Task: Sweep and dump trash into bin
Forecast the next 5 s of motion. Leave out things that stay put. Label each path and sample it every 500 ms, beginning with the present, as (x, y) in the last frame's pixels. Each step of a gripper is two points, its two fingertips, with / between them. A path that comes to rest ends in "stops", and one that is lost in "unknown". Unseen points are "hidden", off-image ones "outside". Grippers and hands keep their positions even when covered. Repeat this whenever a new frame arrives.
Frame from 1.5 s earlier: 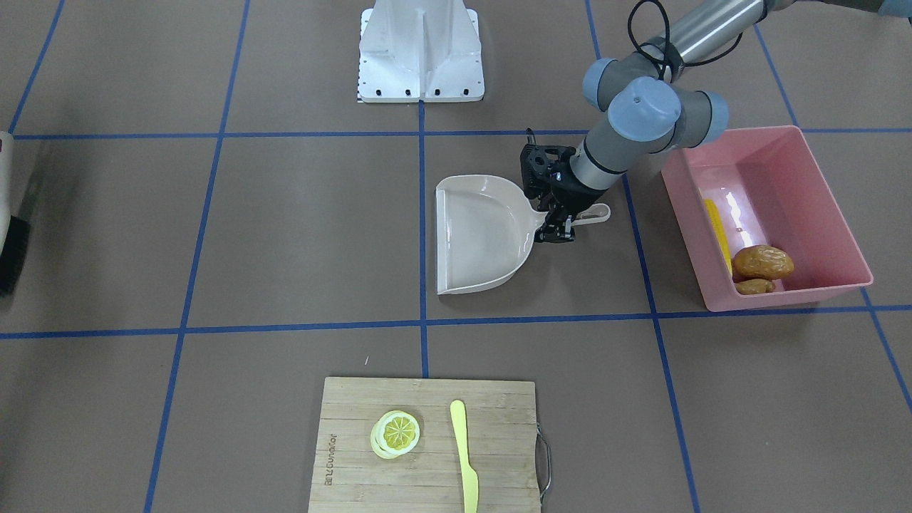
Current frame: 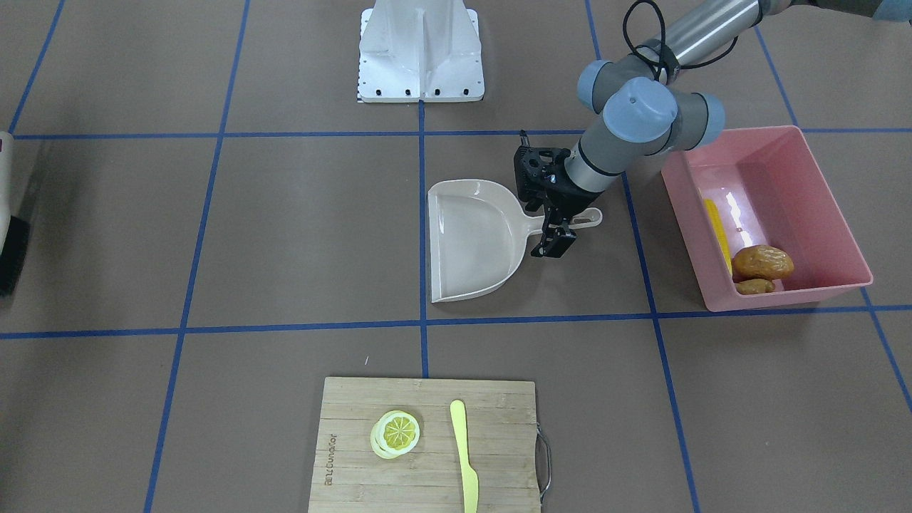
robot's left gripper: (535, 252)/(530, 216) (573, 244)/(562, 203) (681, 286)/(648, 247) (756, 285)/(699, 259) (825, 248)/(769, 231) (911, 188)/(861, 183) outside outside stops

